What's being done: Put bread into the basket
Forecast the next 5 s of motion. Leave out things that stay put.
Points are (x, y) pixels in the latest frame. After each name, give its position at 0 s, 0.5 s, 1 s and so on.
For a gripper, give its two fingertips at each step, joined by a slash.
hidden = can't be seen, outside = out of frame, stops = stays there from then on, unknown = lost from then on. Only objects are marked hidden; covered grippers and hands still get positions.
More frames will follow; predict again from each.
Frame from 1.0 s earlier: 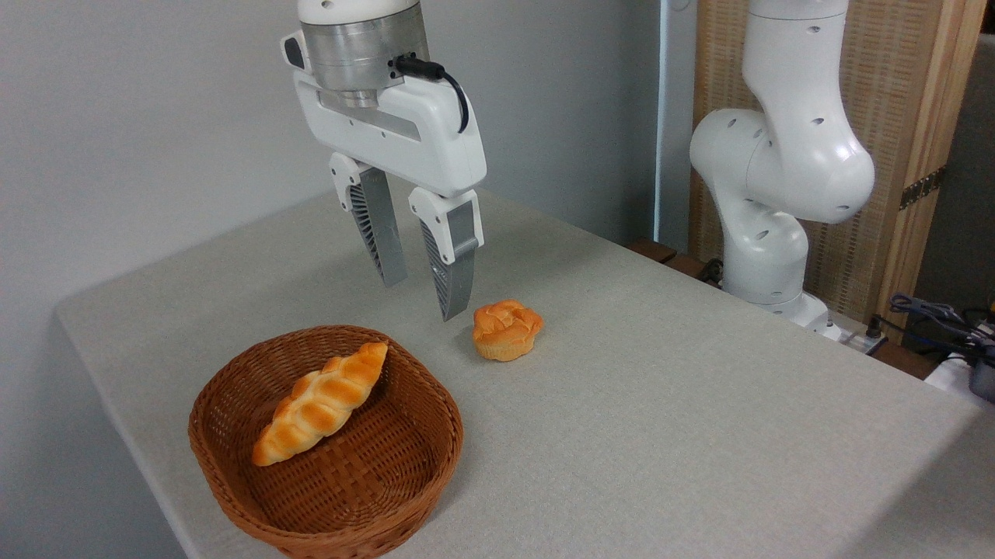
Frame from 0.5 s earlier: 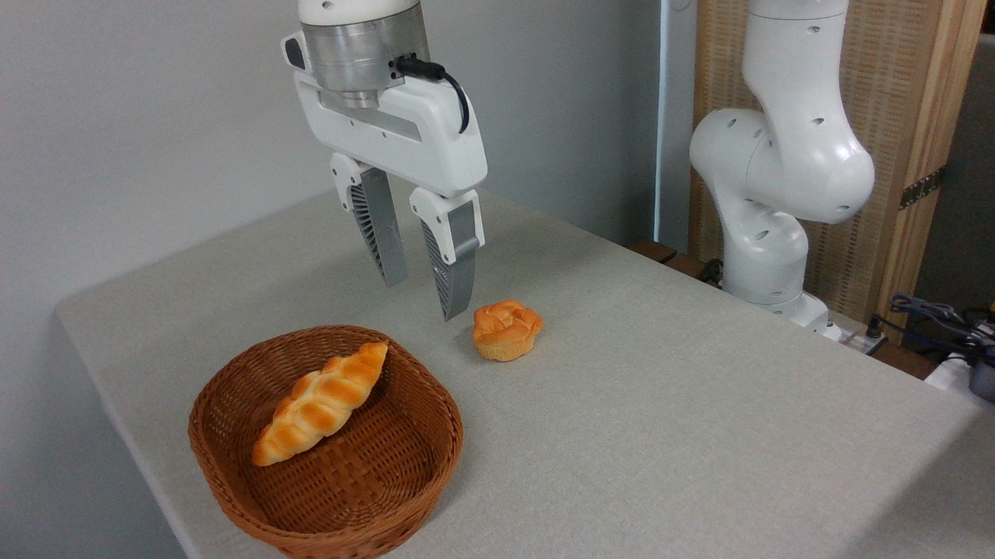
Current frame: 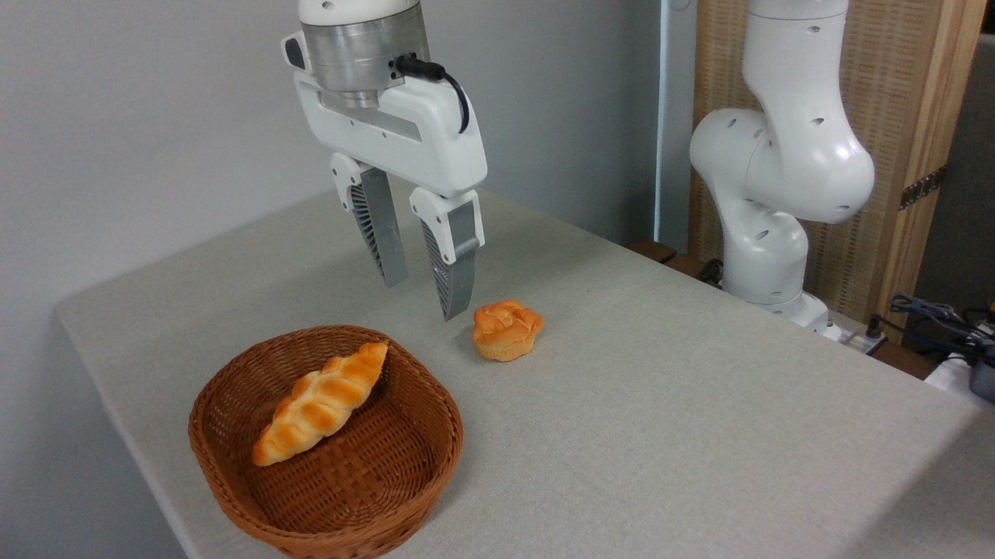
round knotted bread roll: (507, 331) (507, 331) (507, 331) (507, 331) (507, 331) (507, 331) (507, 331) (507, 331) (507, 331) (507, 332) (482, 315)
robot gripper: (395, 283)/(454, 315) (395, 283)/(454, 315) (400, 286)/(457, 318) (435, 281)/(486, 316) (457, 286)/(501, 322) (469, 296)/(507, 332) (481, 307)/(513, 343) (481, 309)/(512, 346) (485, 315)/(512, 346) (491, 321)/(512, 345) (468, 303)/(485, 324)

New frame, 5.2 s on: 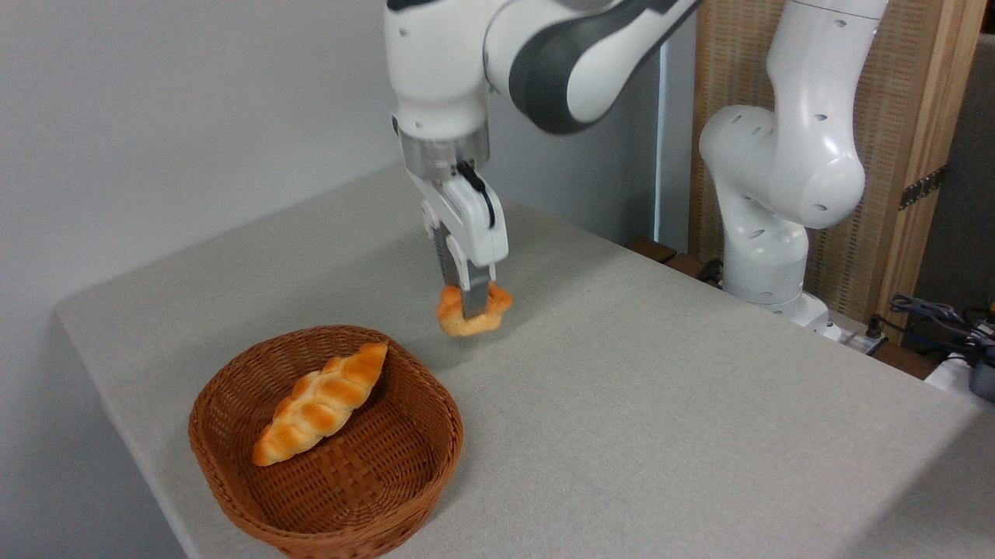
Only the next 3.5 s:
round knotted bread roll: (473, 307) (379, 323) (287, 403) (255, 435) (265, 444) (288, 450) stops
robot gripper: (459, 295)/(474, 315) (366, 310)/(381, 331) (274, 385)/(288, 414) (240, 402)/(261, 446) (275, 351)/(308, 401) (322, 292)/(367, 338) (392, 261)/(445, 295) (389, 256)/(440, 289)

